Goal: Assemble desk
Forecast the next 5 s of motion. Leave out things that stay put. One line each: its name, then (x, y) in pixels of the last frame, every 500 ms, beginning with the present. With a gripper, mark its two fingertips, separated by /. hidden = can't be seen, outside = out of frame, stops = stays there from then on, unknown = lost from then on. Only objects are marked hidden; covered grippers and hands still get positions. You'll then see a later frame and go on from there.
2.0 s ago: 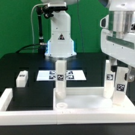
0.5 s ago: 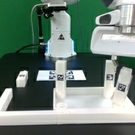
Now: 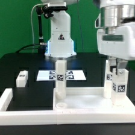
gripper: (117, 72)/(124, 74) (116, 71)/(117, 73) (115, 71)/(127, 74) (109, 73)/(129, 74) (108, 77)/(132, 79) (114, 78)/(124, 79) (113, 78)/(118, 80) (118, 78)/(118, 81) (118, 75)/(124, 80) (116, 73)/(134, 77) (110, 76)/(134, 78)

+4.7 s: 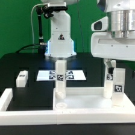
gripper: (114, 73)/(134, 77) (111, 76)/(134, 78) (115, 76)/(124, 78) (117, 76)/(120, 79) (124, 76)/(124, 79) (118, 73)/(132, 79) (114, 73)/outside (106, 80)/(128, 85) (112, 82)/(121, 84) (113, 81)/(118, 85) (118, 81)/(117, 85)

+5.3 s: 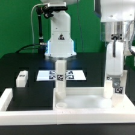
white desk leg: (119, 89) (119, 89) (119, 89) (119, 89) (118, 88) (118, 88) (116, 88) (112, 88) (110, 88) (110, 88) (109, 88)
white desk top: (89, 102) (89, 102) (89, 102) (89, 102) (89, 102) (89, 101) (86, 101) (83, 97) (82, 97) (82, 98) (81, 99)
white desk leg: (61, 79) (61, 79) (61, 79) (61, 79) (61, 79) (61, 79) (61, 78) (63, 72) (62, 72) (62, 74) (61, 75)
gripper: (118, 81)/(117, 85) (124, 72)/(132, 77) (118, 72)/outside (110, 76)/(134, 78) (111, 76)/(130, 78) (115, 76)/(125, 78) (116, 76)/(119, 79) (117, 76)/(115, 79) (117, 76)/(115, 80) (112, 68)/(112, 73) (97, 59)/(97, 63)

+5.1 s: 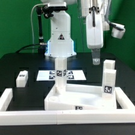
gripper: (97, 59)/(97, 63) (85, 55)/(87, 57) (59, 49)/(68, 49) (41, 57)/(56, 56) (14, 60)/(32, 60) (13, 66)/(32, 66) (8, 70)/(27, 70) (9, 73)/(27, 71) (10, 72)/(28, 70) (9, 72)/(26, 70) (12, 74)/(29, 73)

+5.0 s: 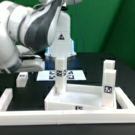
white desk leg: (22, 79) (22, 79) (22, 79) (22, 79) (21, 79) (21, 79) (18, 69) (17, 61) (16, 58) (25, 60) (41, 59)
gripper: (12, 74)/(29, 73) (11, 75)/(28, 74) (11, 80)/(28, 79) (11, 81)/(28, 80) (15, 81)/(23, 80) (15, 80)/(22, 80) (12, 67)/(20, 66) (11, 63)/(19, 63) (9, 52)/(18, 52) (19, 52)/(29, 52) (33, 47)/(44, 47)

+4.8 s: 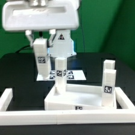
white desk leg: (109, 88) (109, 88) (109, 88) (109, 88) (109, 88) (109, 88) (109, 88) (109, 88) (109, 87) (108, 87) (107, 86)
white desk leg: (42, 59) (38, 60) (62, 63) (54, 65) (49, 65) (49, 69) (51, 75) (51, 78) (53, 81) (53, 83) (52, 83)
white desk top: (81, 99) (81, 99) (81, 99) (81, 99) (81, 99) (81, 99) (81, 99) (81, 99) (81, 99) (80, 98) (79, 98)
white desk leg: (61, 76) (61, 76) (61, 76) (61, 76) (61, 76) (61, 76) (61, 76) (60, 76) (59, 75) (57, 75) (55, 76)
white desk leg: (108, 79) (108, 79) (108, 79) (108, 79) (108, 79) (108, 79) (108, 79) (108, 79) (106, 78) (105, 78) (102, 77)
gripper: (37, 46)/(47, 46) (34, 47)/(44, 48) (58, 51)/(68, 50) (50, 52)/(60, 52) (44, 53)/(55, 53) (44, 57)/(54, 57) (47, 62)/(57, 62) (47, 66)/(57, 66) (49, 69)/(59, 69) (49, 71)/(59, 72) (45, 71)/(62, 72)

